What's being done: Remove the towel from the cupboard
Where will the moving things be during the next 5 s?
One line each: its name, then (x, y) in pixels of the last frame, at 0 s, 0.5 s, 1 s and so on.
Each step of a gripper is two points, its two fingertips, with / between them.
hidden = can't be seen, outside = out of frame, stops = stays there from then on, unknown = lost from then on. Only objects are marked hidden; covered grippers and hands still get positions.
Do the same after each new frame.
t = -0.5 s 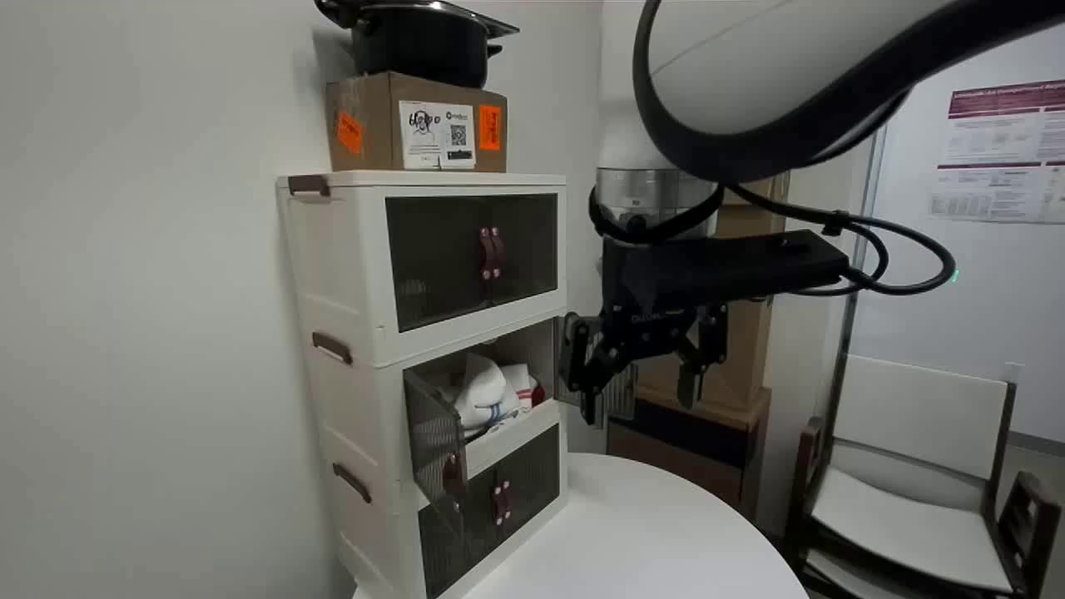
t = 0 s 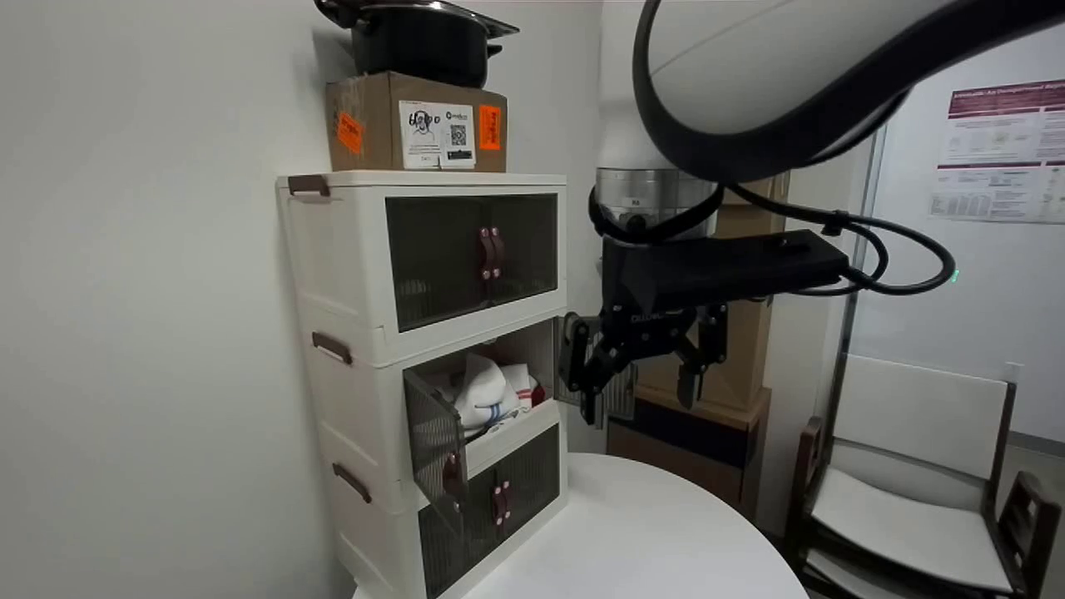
gripper: (682, 401)/(598, 420) (674, 388)/(593, 403) (647, 346)/(586, 354) (592, 355)/(540, 351) (558, 381)/(508, 371) (557, 379)/(508, 368) (555, 359)/(510, 348) (536, 360)/(496, 346) (550, 385)/(513, 370) (538, 390)/(502, 373) (530, 398)/(495, 379)

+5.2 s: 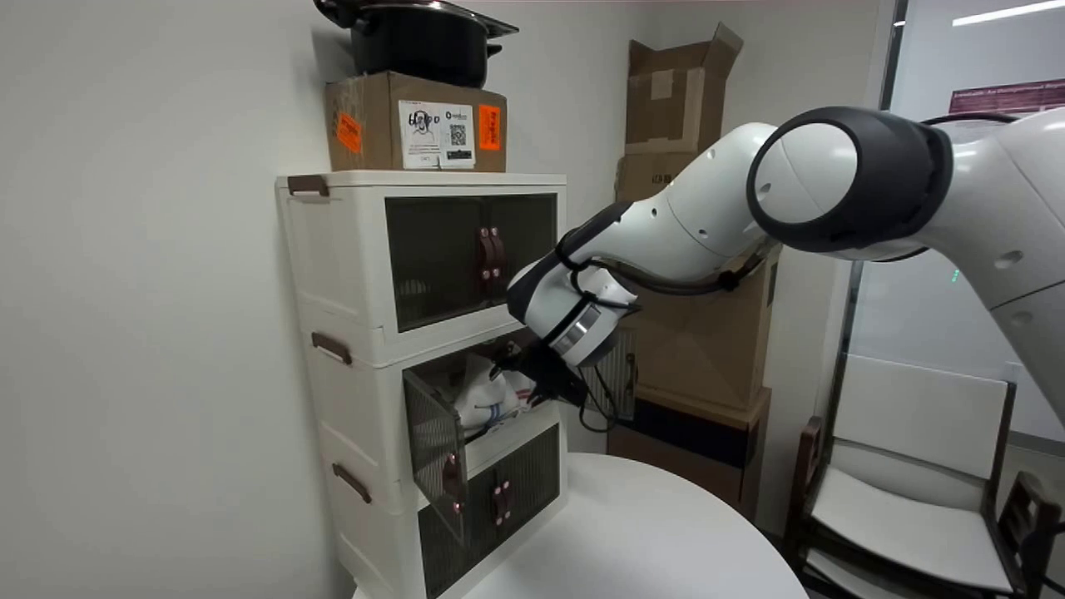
white towel with blue stripes: (483, 393) (483, 396) (483, 399) (482, 397) (491, 394) (520, 397) (566, 419) (601, 454) (613, 513) (621, 560) hidden
gripper: (527, 400)/(493, 378) (518, 399)/(486, 377) (503, 400)/(476, 381) (490, 395)/(482, 389) (496, 385)/(490, 382) (537, 391)/(531, 390) (595, 410)/(588, 409) (611, 435)/(604, 434) (629, 503)/(622, 503) (646, 537)/(634, 536) (641, 499)/(606, 494)

